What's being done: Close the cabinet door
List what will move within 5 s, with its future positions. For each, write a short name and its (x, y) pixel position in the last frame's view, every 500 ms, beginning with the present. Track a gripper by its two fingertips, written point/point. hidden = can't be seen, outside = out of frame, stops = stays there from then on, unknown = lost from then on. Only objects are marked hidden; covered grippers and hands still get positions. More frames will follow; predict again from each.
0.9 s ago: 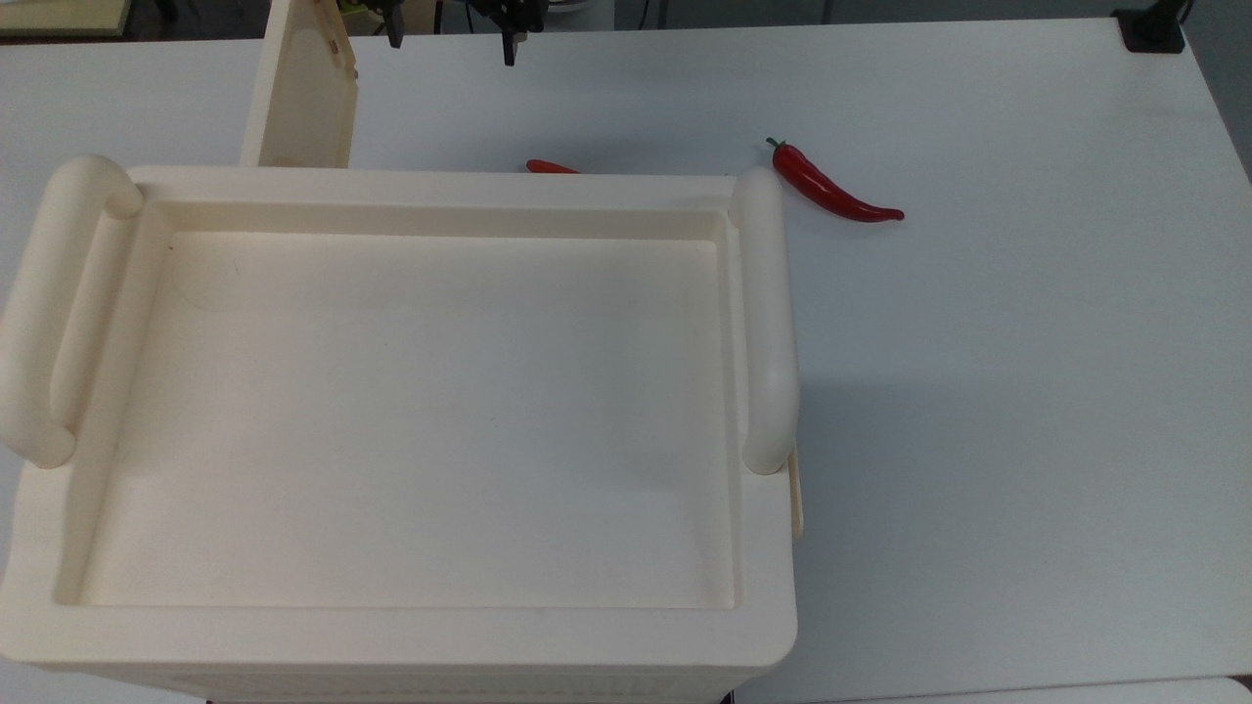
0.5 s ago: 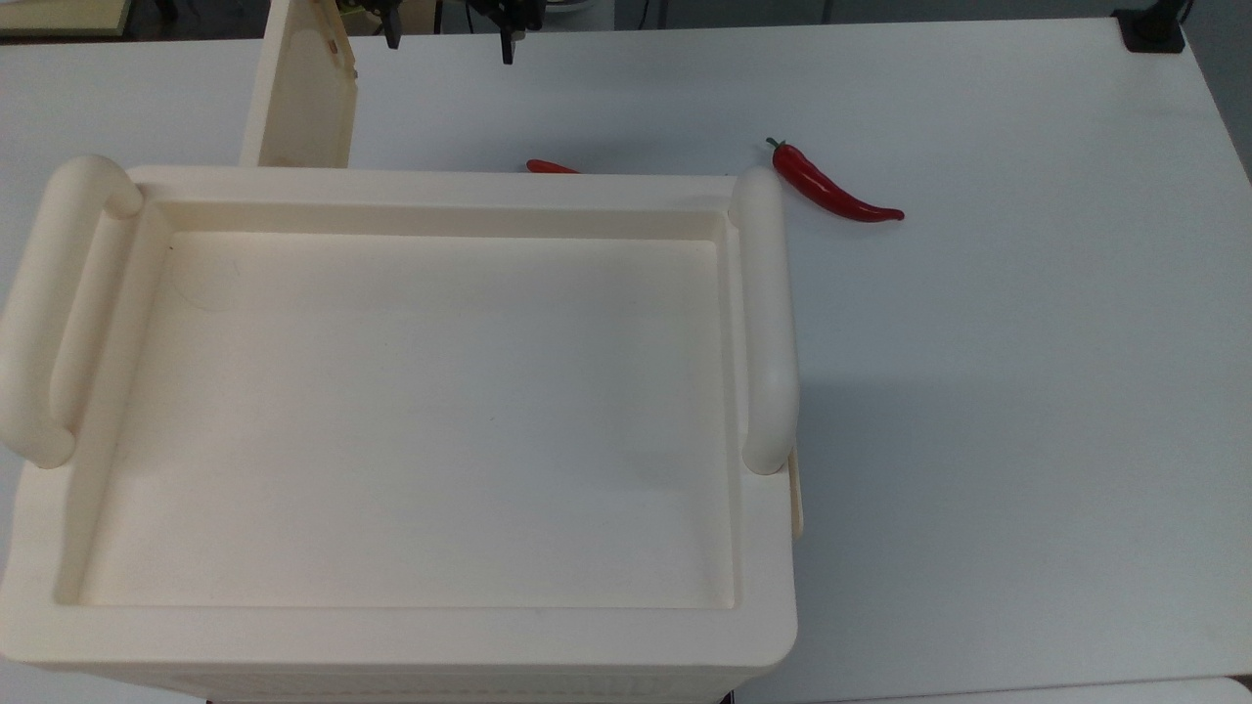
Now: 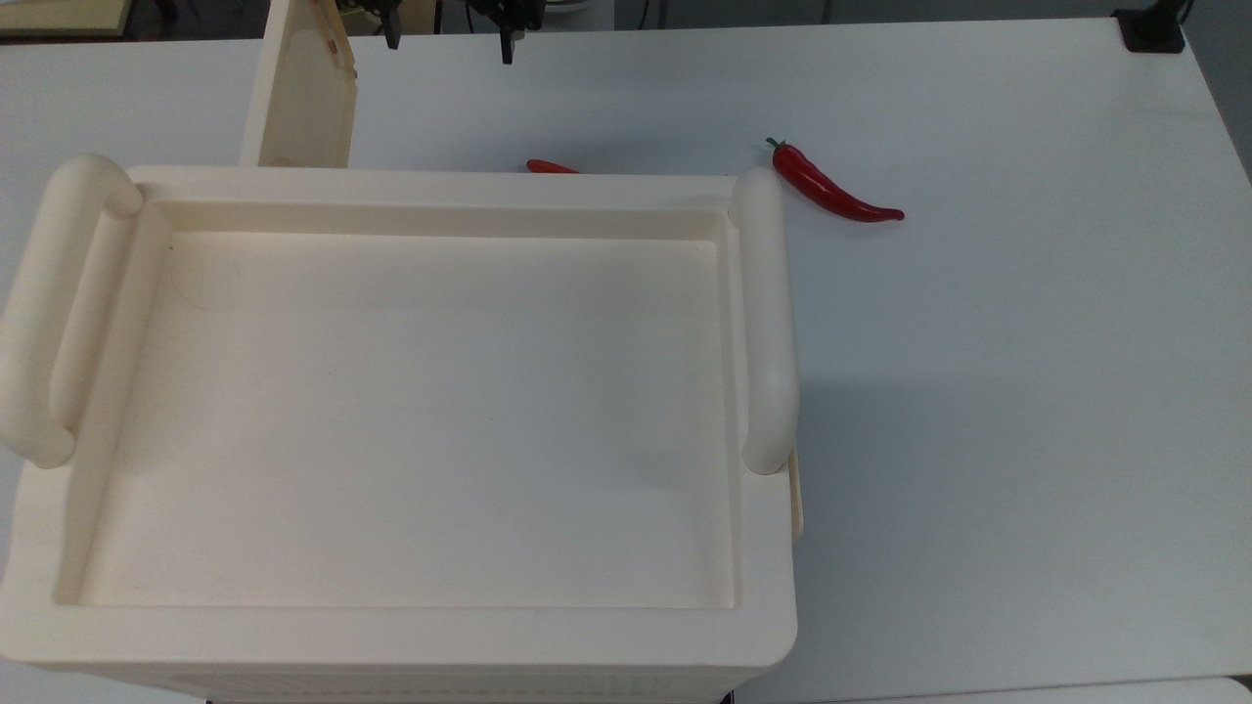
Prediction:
cream cabinet door: (299, 133) (299, 133) (299, 133) (299, 133) (299, 133) (299, 133) (299, 133) (310, 133) (348, 139) (420, 167) hidden
gripper: (402, 47)/(505, 59) (436, 61)/(476, 66) (445, 50)/(445, 50) outside outside (180, 24)/(181, 24) (168, 66)/(169, 66) (200, 92)/(202, 92) (290, 114)/(291, 115) (367, 160)/(368, 161) (385, 251)/(386, 251)

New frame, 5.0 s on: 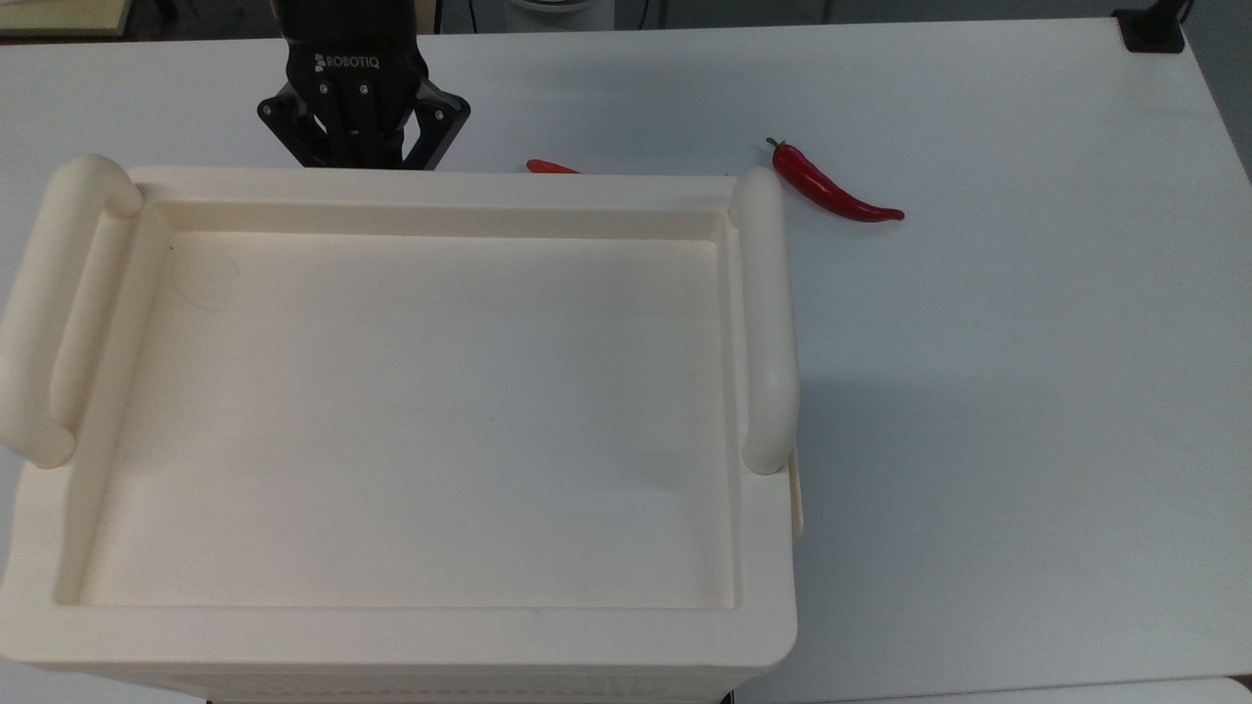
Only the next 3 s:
gripper: (386, 249)/(387, 249) (385, 255)/(386, 255) (328, 244)/(329, 244) (305, 171)/(307, 171) (357, 114)/(358, 114) (390, 46)/(393, 46) (364, 30)/(419, 31)

